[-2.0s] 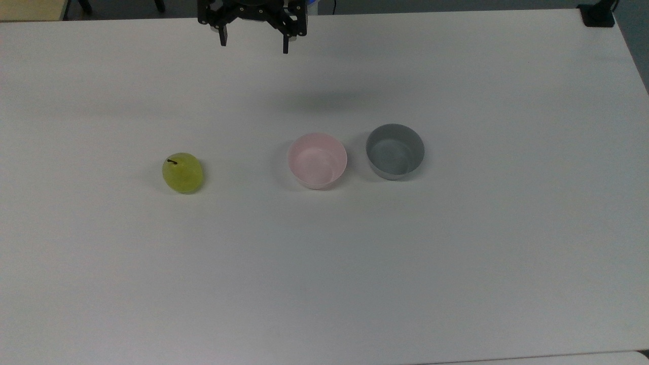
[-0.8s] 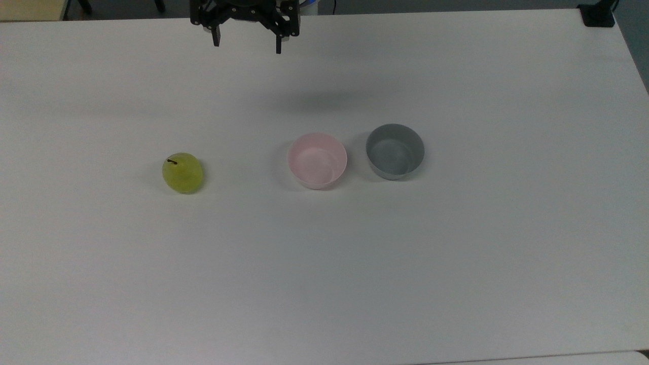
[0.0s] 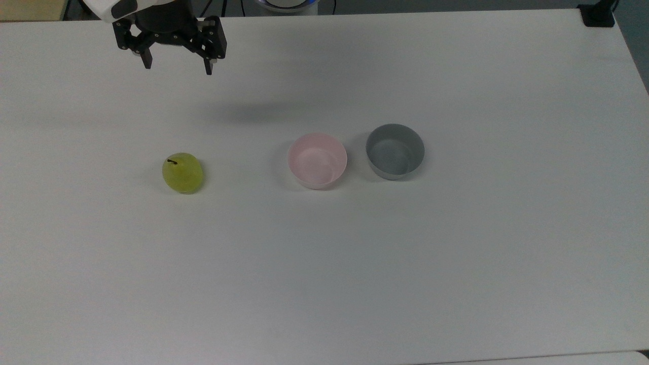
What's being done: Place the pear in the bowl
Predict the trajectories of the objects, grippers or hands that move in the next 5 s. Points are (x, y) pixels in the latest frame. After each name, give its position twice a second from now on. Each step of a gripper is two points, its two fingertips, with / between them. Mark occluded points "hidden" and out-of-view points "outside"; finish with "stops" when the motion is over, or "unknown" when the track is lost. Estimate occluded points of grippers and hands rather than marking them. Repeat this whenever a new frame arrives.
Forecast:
green pear: (184, 173) (184, 173) (184, 173) (184, 173) (184, 173) (183, 173) (182, 173) (179, 170) (168, 153) (157, 125) (178, 121)
gripper: (152, 65)/(207, 71) (151, 95)/(204, 98) (161, 137)/(209, 139) (159, 165)/(205, 166) (160, 173)/(205, 174) (159, 173)/(203, 174) (162, 175)/(199, 175) (162, 175)/(199, 175) (146, 153)/(187, 155) (132, 119)/(177, 122) (145, 119)/(190, 121)

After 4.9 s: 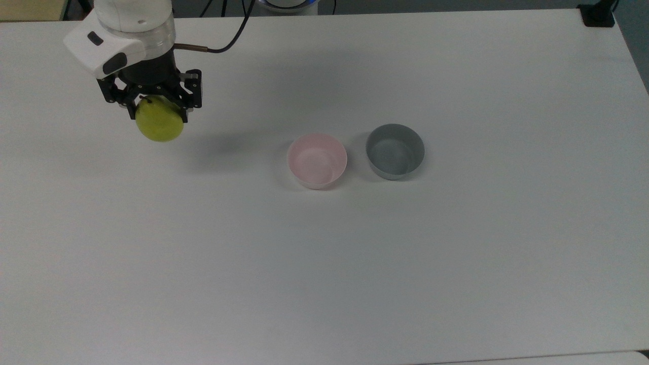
green pear: (159, 119) (239, 131) (301, 130) (319, 129) (316, 133) (314, 148) (314, 156) stops
gripper: (137, 116)/(183, 119) (214, 130)/(257, 129) (284, 130)/(326, 127) (297, 129)/(338, 126) (297, 136)/(335, 133) (295, 153)/(332, 149) (295, 161)/(330, 157) (295, 161)/(331, 157) (292, 160)/(335, 155) (292, 160)/(335, 155) (284, 141)/(330, 138)

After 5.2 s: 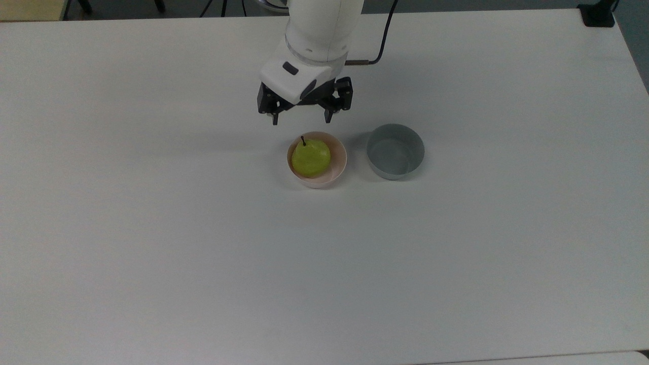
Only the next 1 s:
gripper: (276, 121)/(325, 120) (223, 67)/(279, 71) (200, 36)/(257, 40)

